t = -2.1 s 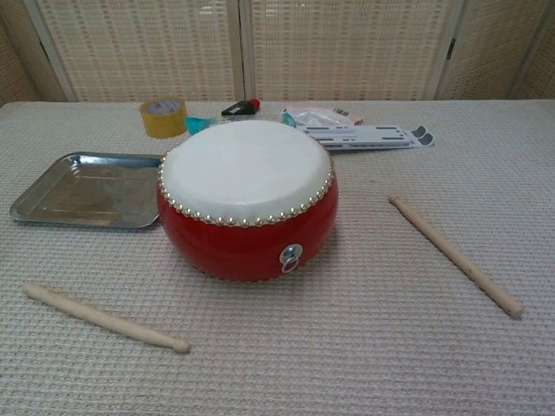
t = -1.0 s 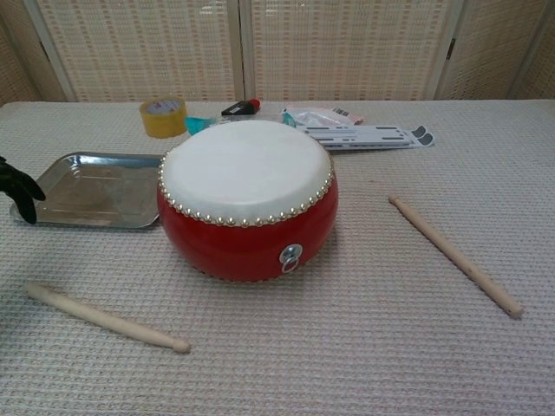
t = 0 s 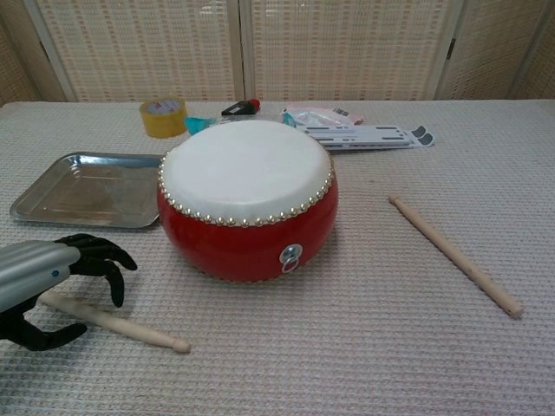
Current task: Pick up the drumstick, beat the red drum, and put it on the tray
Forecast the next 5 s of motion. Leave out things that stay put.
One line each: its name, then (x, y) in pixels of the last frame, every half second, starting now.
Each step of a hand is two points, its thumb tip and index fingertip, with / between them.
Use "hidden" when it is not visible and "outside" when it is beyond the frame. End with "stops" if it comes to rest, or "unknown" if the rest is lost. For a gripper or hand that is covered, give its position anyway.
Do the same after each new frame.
wooden drumstick: (107, 318) (107, 318) (107, 318) (108, 314) (57, 218) (37, 210) (29, 213) (21, 221) (11, 235) (10, 240) (12, 241)
five-fingered robot hand: (83, 328)/(118, 303) (90, 332)/(119, 313) (95, 326)/(119, 313) (92, 308)/(108, 298) (61, 238)/(54, 211) (22, 207)/(28, 186) (16, 208)/(27, 190) (24, 210)/(33, 193) (30, 209)/(34, 192) (34, 216)/(37, 198) (38, 224)/(44, 201)

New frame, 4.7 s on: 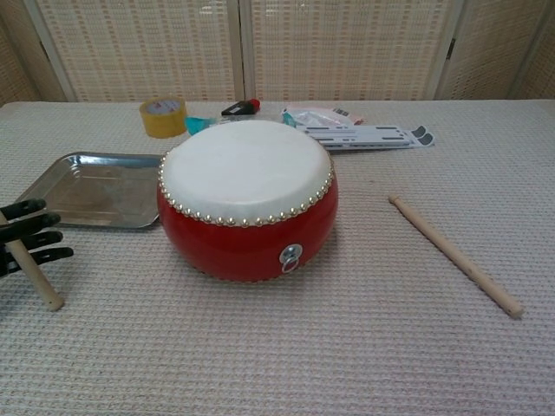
wooden drumstick: (11, 240) (12, 241) (14, 242) (14, 244) (8, 251) (3, 255) (25, 228) (20, 202) (20, 146) (118, 99) (160, 127)
five-fingered robot hand: (39, 223)/(43, 204) (37, 225)/(45, 200) (39, 232)/(44, 203) (47, 246)/(24, 223) (56, 270)/(15, 249) (68, 293)/(20, 270) (75, 278)/(18, 268) (65, 258)/(6, 254) (49, 189)/(9, 173) (102, 120)/(66, 107) (129, 139)/(108, 132)

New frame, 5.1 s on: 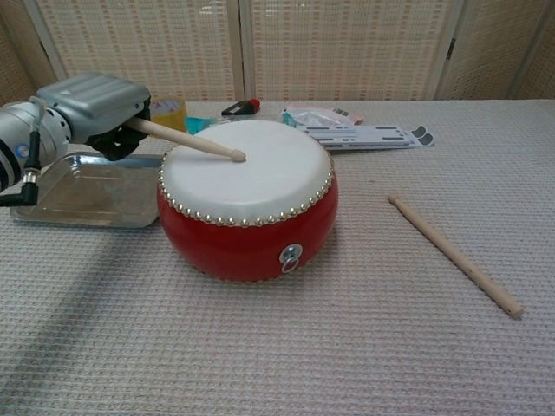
wooden drumstick: (171, 134) (174, 101) (180, 114) (181, 139) (179, 139) (177, 115) (175, 126) (175, 104) (173, 114) (167, 132) (165, 128)
five-fingered robot hand: (136, 144)/(119, 139) (150, 127)/(123, 114) (152, 135)/(127, 123) (151, 154)/(129, 143) (147, 155)/(126, 145) (150, 136)/(125, 126) (144, 141)/(121, 132) (148, 125)/(121, 114) (145, 132)/(120, 122) (134, 146)/(115, 138) (138, 145)/(114, 135)

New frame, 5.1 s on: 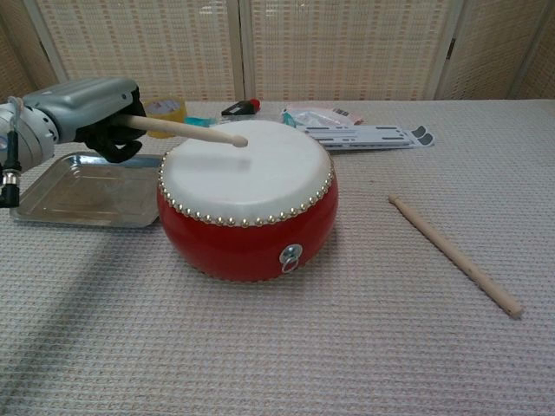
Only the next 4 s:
wooden drumstick: (165, 127) (141, 94) (108, 102) (125, 145) (127, 159) (124, 169) (129, 187) (127, 192) (127, 192)
five-fingered robot hand: (139, 144)/(114, 134) (123, 123)/(96, 112) (91, 128)/(71, 119) (100, 161)/(91, 154) (102, 166)/(118, 161) (93, 174)/(124, 137) (76, 185)/(103, 134) (49, 164)/(80, 98) (19, 133)/(43, 63)

